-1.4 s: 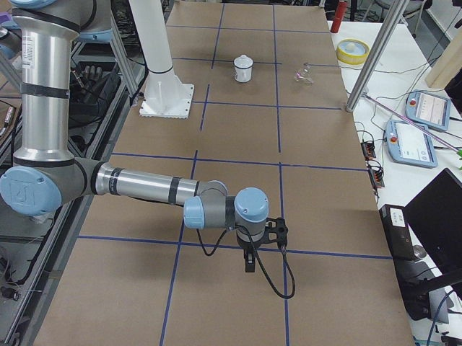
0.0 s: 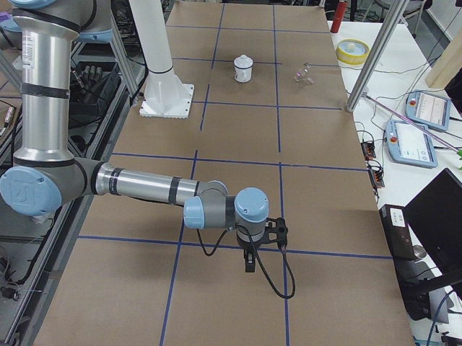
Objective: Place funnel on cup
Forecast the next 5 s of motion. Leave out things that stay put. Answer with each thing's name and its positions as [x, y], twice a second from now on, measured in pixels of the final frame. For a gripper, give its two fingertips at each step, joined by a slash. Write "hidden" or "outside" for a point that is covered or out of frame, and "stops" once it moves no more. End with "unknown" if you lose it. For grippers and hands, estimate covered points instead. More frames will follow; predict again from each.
white cup lid with knob: [243, 61] [243, 61] [243, 61] [243, 61] [243, 61] [243, 61] [243, 61] [244, 61] [242, 51] [240, 39] [237, 45]
robot's left gripper: outside [271, 4]/[267, 9] [258, 30]/[256, 35] [247, 48]/[248, 55] [245, 55]/[246, 62] [244, 57]/[245, 64] [243, 58]/[244, 65] [243, 60]/[244, 63] [245, 44]/[245, 47] [240, 31]/[239, 33] [237, 45]/[236, 47]

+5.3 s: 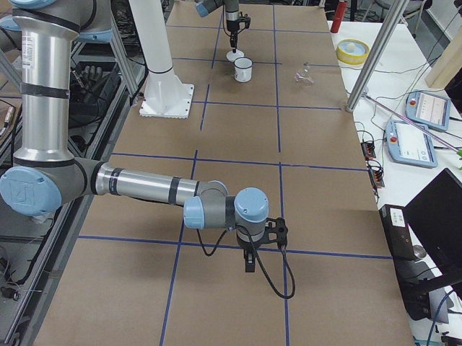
clear funnel: [303, 74] [303, 74] [303, 74] [303, 74] [303, 74] [303, 74] [303, 74] [303, 73] [304, 68] [302, 61] [286, 46]
robot's left gripper: [235, 54]/[234, 56] [233, 60]/[232, 62] [233, 60]/[232, 62] [244, 44]/[243, 49] [263, 41]/[267, 44] [287, 57]/[296, 55] [300, 68]/[310, 66] [301, 74]/[310, 72] [307, 74]/[308, 73] [308, 61]/[308, 61] [291, 48]/[292, 48]

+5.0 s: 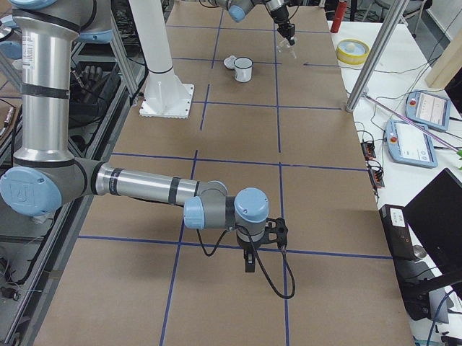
clear funnel: [286, 46] [270, 48] [254, 49] [244, 54] [244, 60] stops
robot's left gripper: [291, 48]/[292, 48] [267, 40]/[267, 41] [251, 51]/[251, 52] [247, 63]/[247, 64] [245, 68]/[245, 69] [244, 70]/[244, 70] [245, 64]/[245, 69] [259, 39]/[255, 47] [263, 9]/[258, 16] [252, 1]/[249, 6] outside/[248, 0]

